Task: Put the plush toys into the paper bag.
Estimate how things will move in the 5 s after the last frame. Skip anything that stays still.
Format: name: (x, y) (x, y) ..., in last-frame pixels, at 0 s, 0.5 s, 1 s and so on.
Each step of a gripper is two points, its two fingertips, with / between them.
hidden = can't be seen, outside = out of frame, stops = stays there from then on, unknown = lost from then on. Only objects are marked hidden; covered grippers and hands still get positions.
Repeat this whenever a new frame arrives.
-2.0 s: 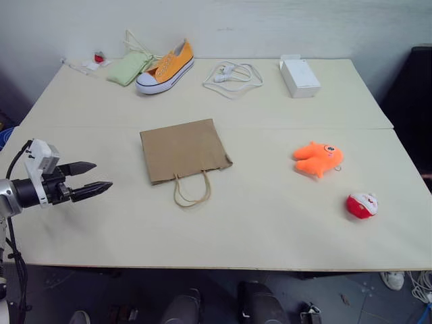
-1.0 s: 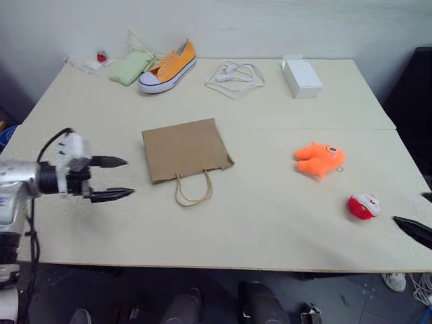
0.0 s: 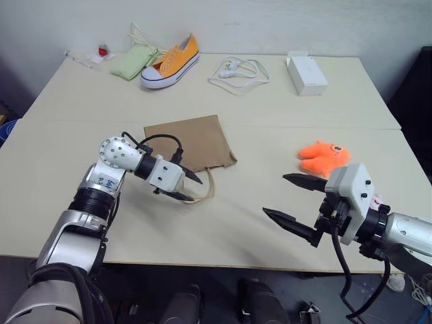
brown paper bag: (189, 147) (191, 147) (205, 161) (221, 172) (225, 173) (226, 170) (227, 172) (224, 172) (222, 172) (223, 170) (221, 168)
orange plush toy: (324, 158) (325, 158) (320, 156) (317, 155) (315, 153) (318, 155) (318, 155) (316, 154) (317, 154) (293, 161) (244, 170)
red and white plush toy: (369, 206) (369, 206) (364, 203) (362, 201) (359, 200) (362, 202) (363, 202) (360, 200) (358, 199) (358, 199) hidden
left gripper: (203, 184)/(194, 200) (209, 172)/(210, 175) (237, 141)/(237, 145) (255, 125)/(255, 129) (268, 131)/(267, 135) (259, 109)/(258, 114) (254, 113)/(254, 117) (249, 119)/(248, 123) (249, 119)/(249, 122) (254, 118)/(254, 121) (264, 116)/(264, 120)
right gripper: (283, 176)/(262, 209) (283, 176)/(263, 207) (241, 168)/(237, 175) (222, 182)/(222, 185) (212, 184)/(212, 188) (214, 183)/(213, 186) (240, 183)/(239, 186) (293, 165)/(291, 168) (320, 145)/(320, 152) (291, 157)/(293, 163) (239, 165)/(237, 168)

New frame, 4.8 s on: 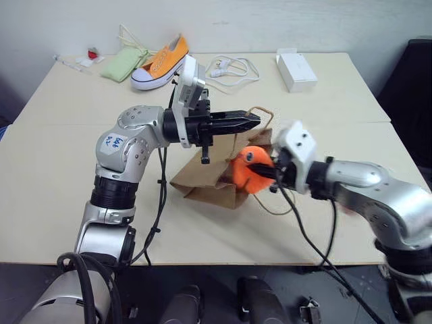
brown paper bag: (223, 169) (218, 167) (217, 165) (215, 163) (217, 163) (217, 163) (209, 166) (196, 171) (202, 169) stops
orange plush toy: (252, 169) (233, 171) (229, 167) (226, 164) (230, 164) (232, 165) (226, 166) (215, 167) stops
red and white plush toy: hidden (362, 200) (361, 199) (359, 198) (358, 200) (279, 160) hidden hidden hidden hidden hidden
left gripper: (261, 118)/(261, 122) (270, 113)/(269, 117) (256, 104)/(256, 108) (247, 98)/(247, 102) (244, 98)/(245, 102) (250, 101)/(250, 105) (250, 104)/(250, 108) (245, 107)/(246, 111) (240, 96)/(240, 100) (234, 97)/(234, 100) (232, 99)/(232, 102)
right gripper: (249, 164)/(246, 167) (223, 165)/(223, 171) (315, 175)/(315, 182) (374, 184)/(373, 192) (346, 196)/(346, 204) (273, 164)/(270, 169) (235, 146)/(229, 150) (221, 138)/(210, 142) (257, 169)/(252, 172) (264, 166)/(269, 178) (257, 164)/(261, 172)

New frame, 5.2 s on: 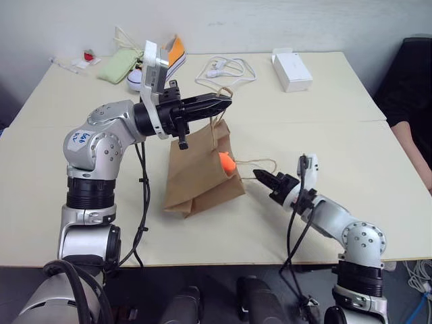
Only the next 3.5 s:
brown paper bag: (203, 172) (235, 162) (267, 151) (278, 156) (274, 156) (274, 151) (275, 148) (288, 163)
orange plush toy: (219, 165) (245, 159) (270, 154) (279, 162) (275, 163) (269, 156) (271, 154) (279, 163)
red and white plush toy: hidden hidden (272, 133) (273, 141) (268, 142) (266, 138) (274, 135) (307, 152)
left gripper: (232, 99)/(232, 102) (237, 101)/(240, 108) (243, 103)/(249, 115) (223, 141)/(230, 166) (223, 151)/(230, 180) (243, 160)/(252, 191) (245, 155)/(259, 176) (253, 157)/(255, 160)
right gripper: (254, 169)/(254, 172) (271, 157)/(263, 164) (288, 144)/(273, 156) (310, 156)/(291, 172) (323, 184)/(303, 199) (264, 182)/(262, 184) (249, 179)/(248, 182) (278, 194)/(277, 197)

